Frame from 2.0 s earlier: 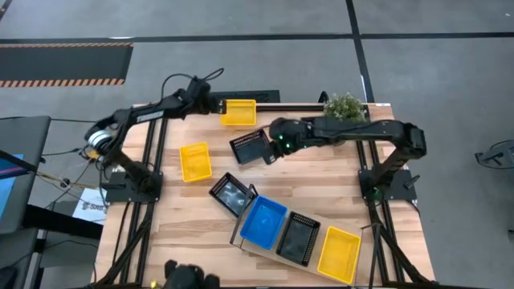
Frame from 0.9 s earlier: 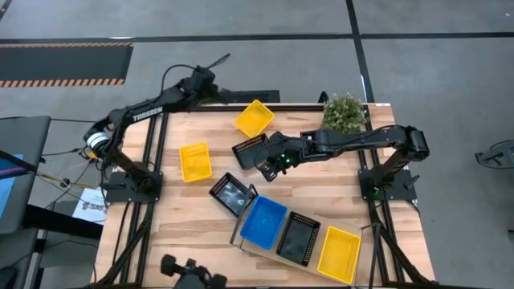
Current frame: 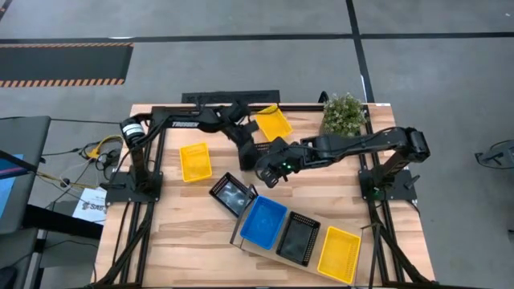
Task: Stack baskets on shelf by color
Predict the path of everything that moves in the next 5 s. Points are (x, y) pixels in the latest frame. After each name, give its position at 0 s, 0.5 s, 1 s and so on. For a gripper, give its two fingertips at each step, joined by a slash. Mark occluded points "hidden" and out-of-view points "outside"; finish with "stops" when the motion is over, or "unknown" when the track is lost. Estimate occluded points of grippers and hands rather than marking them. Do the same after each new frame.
yellow plastic basket: (273, 123) (272, 123) (272, 123) (272, 123) (274, 124) (262, 125) (291, 137) (324, 198) (342, 237) (339, 240) (337, 243)
black plastic basket: (258, 157) (258, 157) (258, 157) (258, 157) (241, 165) (243, 161) stops
robot's left gripper: (261, 156)/(261, 156) (239, 153)/(239, 153) (204, 129)/(208, 135) (189, 125)/(194, 132) (189, 127)/(195, 133) stops
robot's right gripper: (265, 168)/(269, 164) (279, 151)/(282, 142) (281, 151)/(282, 138) (277, 148)/(277, 135) (279, 149)/(280, 139) (275, 142)/(275, 141) (294, 162)/(295, 162) (336, 243)/(337, 243) (328, 256)/(329, 256) (328, 258)/(329, 258) (329, 262)/(330, 262)

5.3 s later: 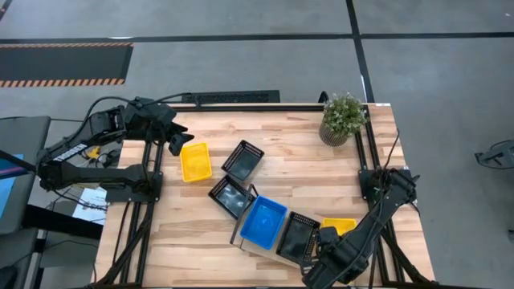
yellow plastic basket: (337, 244) (337, 247) (338, 251) (342, 254) (345, 256) (349, 258) (351, 259) (351, 259) (350, 258) (344, 254) (341, 252)
yellow plastic basket: (339, 254) (339, 254) (339, 254) (340, 255) (344, 257) (348, 258) (350, 259) (350, 259) (349, 259) (344, 255) (341, 252)
robot's right gripper: (330, 262)/(331, 262) (326, 265)/(331, 264) (310, 245)/(316, 244) (306, 233)/(309, 231) (322, 241)/(322, 241) (323, 241)/(324, 241) (324, 245)/(324, 244) (342, 256)/(342, 256) (342, 247)/(342, 247) (333, 244)/(334, 244) (327, 245)/(327, 245)

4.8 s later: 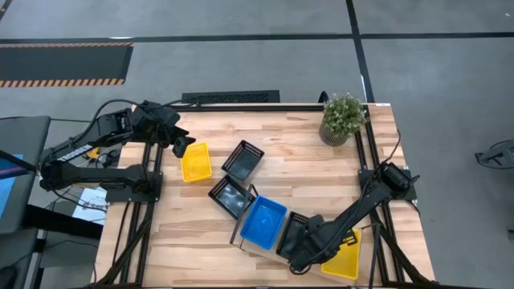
yellow plastic basket: (196, 162) (196, 162) (196, 162) (196, 162) (196, 162) (196, 164) (200, 165) (217, 165) (227, 165) (231, 162) (233, 166)
robot's left gripper: (189, 133)/(195, 140) (186, 136)/(192, 143) (183, 156)/(190, 162) (188, 171)/(192, 179) (192, 175)/(196, 184) (191, 180)/(193, 184) (200, 184)/(200, 184) (205, 184)/(205, 184) (211, 178)/(211, 178) (216, 176)/(216, 176) (215, 179)/(215, 179)
robot's right gripper: (331, 245)/(331, 245) (298, 214)/(299, 214) (257, 164)/(261, 159) (251, 153)/(255, 147) (252, 151)/(255, 145) (256, 152)/(260, 146) (253, 150)/(256, 144) (237, 144)/(240, 139) stops

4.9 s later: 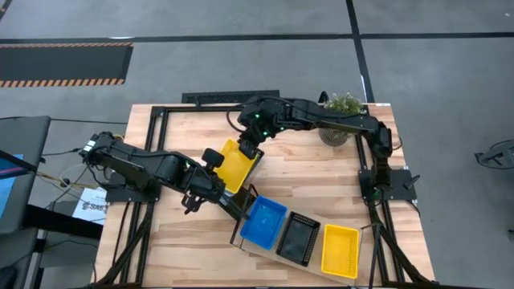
yellow plastic basket: (233, 166) (232, 164) (238, 162) (247, 156) (308, 193) (336, 252) (342, 251) stops
robot's left gripper: (214, 180)/(214, 180) (215, 178)/(215, 178) (223, 175)/(223, 175) (224, 156)/(222, 169) (207, 140)/(208, 160) (204, 144)/(205, 164) (204, 141)/(206, 161) stops
robot's right gripper: (237, 143)/(240, 137) (241, 146)/(243, 141) (245, 146)/(246, 145) (254, 136)/(254, 136) (310, 169)/(310, 169) (335, 229)/(335, 229) (345, 230)/(345, 229) (347, 230)/(347, 228) (343, 228)/(343, 224) (339, 231)/(340, 222) (342, 225)/(342, 224)

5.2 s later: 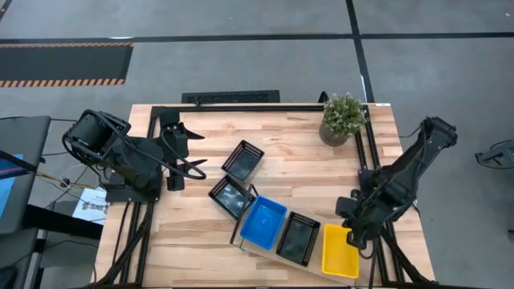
black plastic basket: (243, 161) (243, 161) (243, 161) (243, 161) (243, 156) (255, 148) (296, 195) (302, 233) (302, 237) stops
robot's left gripper: (204, 139)/(206, 159) (203, 139)/(206, 159) (203, 138)/(208, 157) (203, 138)/(208, 155) (203, 136)/(208, 154) (198, 131)/(203, 150) (188, 125)/(194, 143) stops
robot's right gripper: (342, 227)/(342, 227) (317, 210)/(317, 209) (267, 161)/(273, 153) (250, 148)/(256, 142) (256, 151)/(259, 149) (268, 125)/(268, 125) (313, 186)/(313, 186) (315, 214)/(315, 214) (314, 220)/(314, 220) (312, 220)/(312, 219) (310, 221)/(310, 220)

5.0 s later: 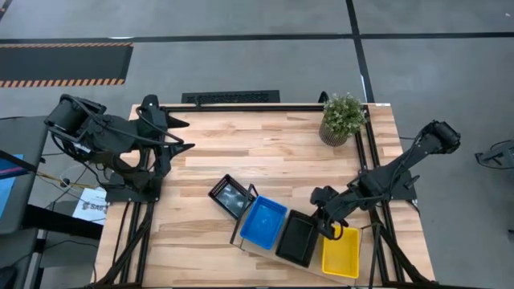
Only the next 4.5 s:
black plastic basket: (231, 197) (231, 197) (231, 197) (231, 197) (231, 197) (236, 190) (240, 188) (243, 186) stops
robot's left gripper: (189, 125)/(194, 144) (189, 125)/(194, 144) (190, 131)/(195, 149) (191, 173)/(199, 184) (205, 211)/(210, 216) (224, 200)/(224, 200) (238, 172)/(238, 172) (236, 169)/(236, 169) (233, 164)/(233, 164) (233, 165)/(233, 166)
robot's right gripper: (310, 221)/(310, 220) (312, 226)/(313, 223) (303, 214)/(305, 205) (290, 183)/(291, 174) (288, 185)/(289, 177) (286, 180)/(288, 173) (279, 162)/(283, 155) (259, 168)/(265, 161) (255, 177)/(259, 169) (257, 173)/(257, 172)

